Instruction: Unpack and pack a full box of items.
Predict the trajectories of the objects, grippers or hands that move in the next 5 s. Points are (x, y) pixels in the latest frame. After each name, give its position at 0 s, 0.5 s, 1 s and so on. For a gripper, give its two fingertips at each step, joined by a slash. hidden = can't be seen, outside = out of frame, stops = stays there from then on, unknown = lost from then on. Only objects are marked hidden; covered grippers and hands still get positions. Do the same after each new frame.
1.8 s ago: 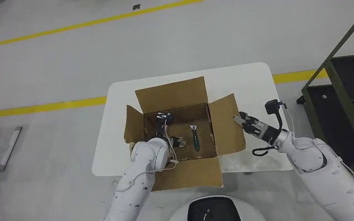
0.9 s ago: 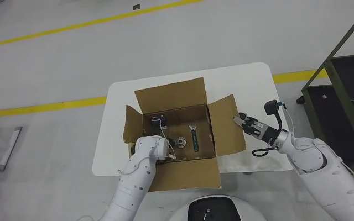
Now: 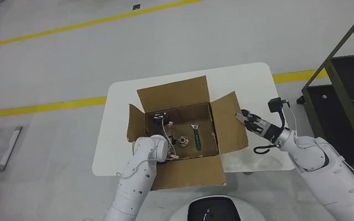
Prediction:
cardboard box: (184, 132) (195, 125) stops
clear plastic bottle: (168, 139) (172, 130) (153, 113) (141, 119) (129, 125) (123, 133) (127, 141) (128, 147) (129, 147) stops
round metal flange: (183, 141) (194, 135) stops
green-handled adjustable wrench: (197, 137) (207, 131) stops
robot's left gripper: (162, 138)/(175, 139) (166, 126)/(180, 128) (146, 109)/(162, 109) (109, 113)/(124, 109) (111, 126)/(125, 123) (116, 131)/(130, 130) (121, 142)/(134, 144) (121, 140)/(134, 142) (121, 141)/(133, 143) (114, 140)/(141, 143) (112, 139)/(141, 142)
robot's right gripper: (236, 114)/(236, 114) (250, 107)/(250, 107) (247, 110)/(252, 108) (249, 110)/(256, 106) (262, 102)/(262, 101) (255, 107)/(255, 106) (254, 108)/(255, 108) (254, 108)/(254, 108) (253, 106)/(254, 106) (247, 106)/(247, 106) (212, 117)/(212, 117)

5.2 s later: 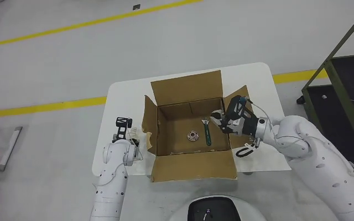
robot's left gripper: (112, 139)/(141, 142) (103, 134)/(134, 133) stops
robot's right gripper: (210, 117)/(210, 117) (205, 125)/(205, 125) (193, 130)/(193, 130) (194, 131)/(194, 131) (194, 129)/(194, 129) (194, 129)/(194, 129) (194, 129)/(194, 129) (190, 132)/(194, 127) (191, 136)/(200, 126) (190, 138)/(199, 128) (189, 140)/(198, 129)

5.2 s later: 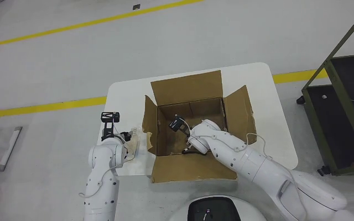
round metal flange: hidden hidden hidden hidden hidden hidden (197, 121) (213, 111) (249, 108) (265, 125) (262, 143)
robot's right gripper: (188, 140)/(197, 129) (189, 139)/(198, 130) (190, 139)/(198, 131) (191, 140)/(197, 132) (191, 137)/(194, 134) (187, 127)/(190, 124) (196, 125)/(200, 121) (207, 106)/(212, 103) (250, 107)/(256, 105) (273, 130)/(279, 129) (260, 145)/(265, 144)

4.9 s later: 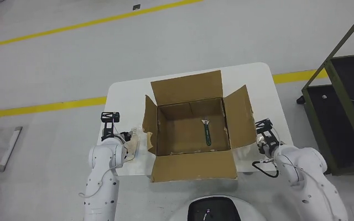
robot's right gripper: (262, 144)/(267, 143) (256, 147)/(266, 143) (272, 119)/(281, 117) (221, 108)/(221, 108) (208, 114)/(208, 114) (207, 118)/(208, 118) (205, 128)/(205, 128) (206, 128)/(206, 128) (201, 132)/(213, 127) (203, 135)/(215, 129) (200, 138)/(212, 132)

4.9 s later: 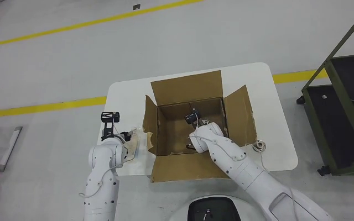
green-handled adjustable wrench: (207, 133) (207, 133) (207, 133) hidden hidden (193, 119) (195, 120) (221, 105) (252, 99) (253, 119) (267, 123)
robot's right gripper: (202, 137)/(213, 131) (196, 135)/(209, 128) (201, 136)/(212, 131) (201, 137)/(209, 133) (201, 133)/(201, 133) (194, 123)/(195, 122) (197, 124)/(198, 124) (209, 107)/(209, 106) (249, 103)/(249, 103) (247, 108)/(247, 108) (248, 109)/(248, 109)

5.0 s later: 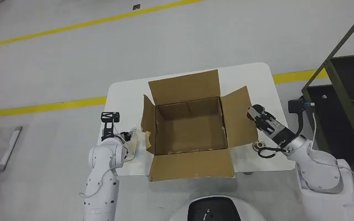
robot's right gripper: (248, 109)/(248, 109) (270, 112)/(270, 112) (278, 115)/(278, 114) (280, 108)/(280, 108) (277, 110)/(277, 110) (267, 124)/(273, 110) (268, 128)/(272, 115) (267, 128)/(272, 117) (267, 128)/(270, 119) (269, 124)/(270, 123) (271, 124)/(272, 122)

